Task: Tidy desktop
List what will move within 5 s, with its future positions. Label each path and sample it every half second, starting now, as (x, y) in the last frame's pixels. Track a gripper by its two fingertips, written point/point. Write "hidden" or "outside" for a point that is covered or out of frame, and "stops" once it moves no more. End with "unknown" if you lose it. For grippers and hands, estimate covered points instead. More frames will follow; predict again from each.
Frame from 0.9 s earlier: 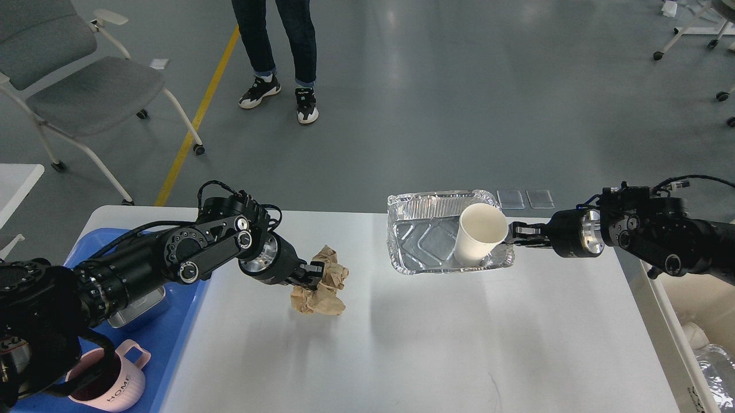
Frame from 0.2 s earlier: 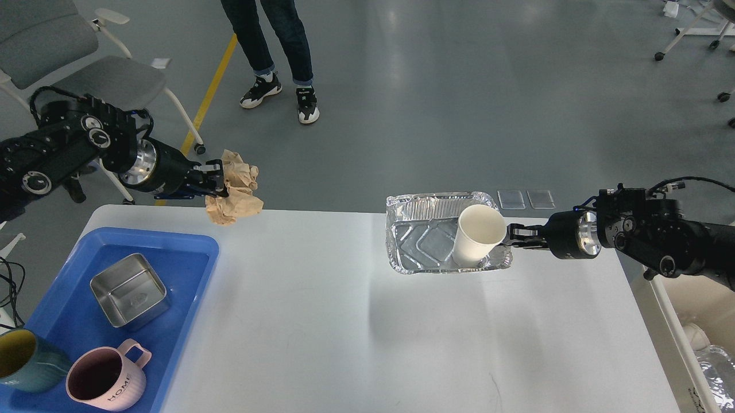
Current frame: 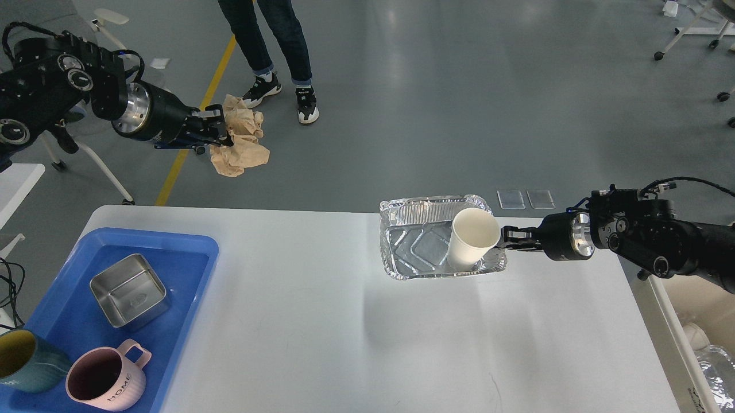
crumpled brown paper: (239, 139) (373, 157) (412, 202) (415, 221) (424, 240) (425, 232) (471, 199) (589, 161) (678, 201) (720, 223) (725, 251)
aluminium foil tray: (441, 237) (441, 242) (440, 241) (440, 237) (444, 237) (446, 229) (489, 198) (600, 163) (685, 205) (721, 228) (722, 255)
white paper cup: (473, 236) (471, 241) (470, 239) (470, 236) (472, 236) (473, 227) (515, 205) (618, 189) (703, 232) (732, 260) hidden
robot's left gripper: (228, 140)/(228, 140) (358, 152)/(358, 152) (407, 202)/(407, 202) (425, 202)/(379, 202) (437, 178)/(392, 189) outside (218, 92)/(262, 121) (220, 145)/(261, 171) (221, 149)/(261, 176) (216, 148)/(255, 176) (206, 147)/(244, 177)
robot's right gripper: (484, 242)/(484, 242) (484, 247)/(484, 247) (483, 245)/(483, 245) (481, 242)/(481, 242) (489, 240)/(489, 240) (490, 236)/(490, 236) (517, 205)/(517, 205) (626, 198)/(626, 198) (710, 249)/(710, 249) outside outside

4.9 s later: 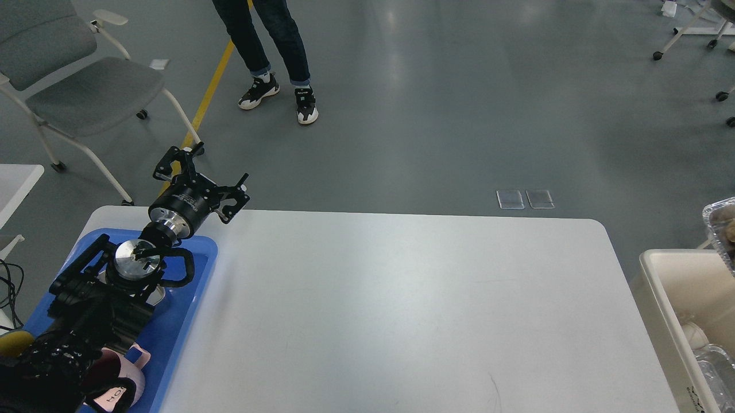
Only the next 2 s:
crumpled brown paper: (733, 231) (699, 322) (718, 382) (717, 379) (717, 376)
aluminium foil tray: (726, 234) (710, 327) (714, 367) stops
robot's left gripper: (207, 146)/(246, 175) (206, 143)/(244, 174) (207, 142)/(244, 174) (187, 113)/(227, 147) (187, 110)/(227, 144)

